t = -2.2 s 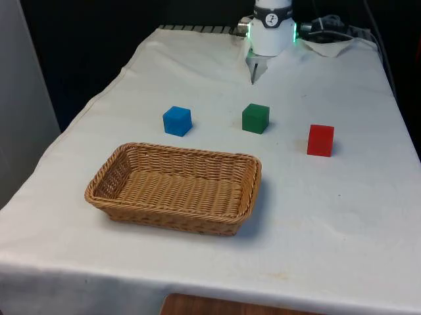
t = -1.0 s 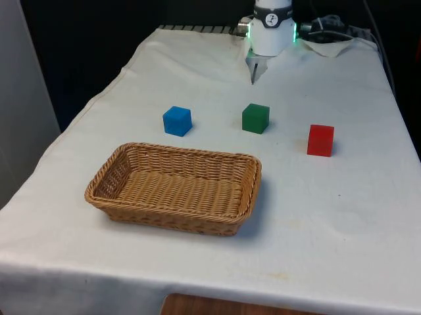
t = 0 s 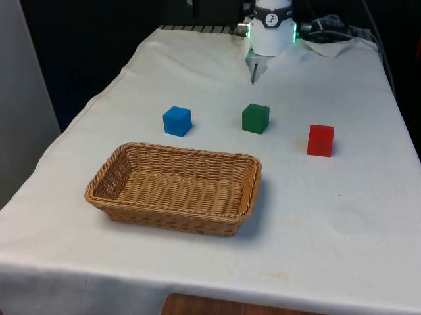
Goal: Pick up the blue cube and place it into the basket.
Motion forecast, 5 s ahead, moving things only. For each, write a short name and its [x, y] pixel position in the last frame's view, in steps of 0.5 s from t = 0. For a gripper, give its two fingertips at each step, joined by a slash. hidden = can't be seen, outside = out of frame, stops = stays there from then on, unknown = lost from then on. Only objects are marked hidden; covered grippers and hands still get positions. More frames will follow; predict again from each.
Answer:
black two-finger gripper: [195, 18]/[240, 21] [179, 31]/[222, 34] [166, 42]/[208, 46] [153, 53]/[194, 58] [154, 65]/[194, 71] [157, 82]/[195, 87] [160, 94]/[198, 99] [161, 104]/[198, 109] [162, 114]/[198, 119] [165, 120]/[195, 125] [167, 119]/[192, 125]

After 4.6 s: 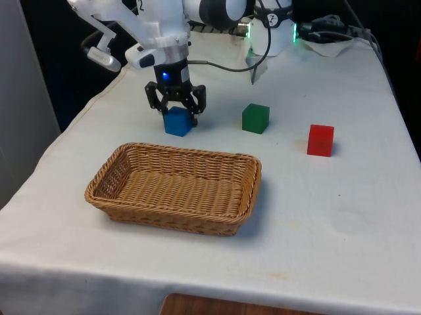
blue cube: [178, 121] [178, 120] [177, 110] [173, 95] [170, 83] [167, 85] [162, 94] [154, 106] [153, 122] [157, 140] [162, 159]
black two-finger gripper: [166, 120]/[194, 126] [167, 119]/[192, 125] [165, 109]/[189, 115] [161, 95]/[186, 101] [158, 83]/[184, 89] [154, 86]/[181, 92] [148, 94]/[176, 101] [140, 106]/[169, 113] [139, 122]/[169, 129] [142, 140]/[173, 147] [147, 159]/[178, 166]

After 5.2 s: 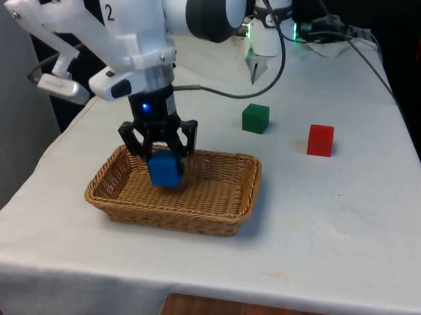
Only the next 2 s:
blue cube: [166, 168] [170, 182] stops
black two-finger gripper: [151, 168]/[181, 175] [155, 181]/[185, 188] [147, 184]/[194, 184] [146, 170]/[194, 170] [144, 159]/[195, 159]

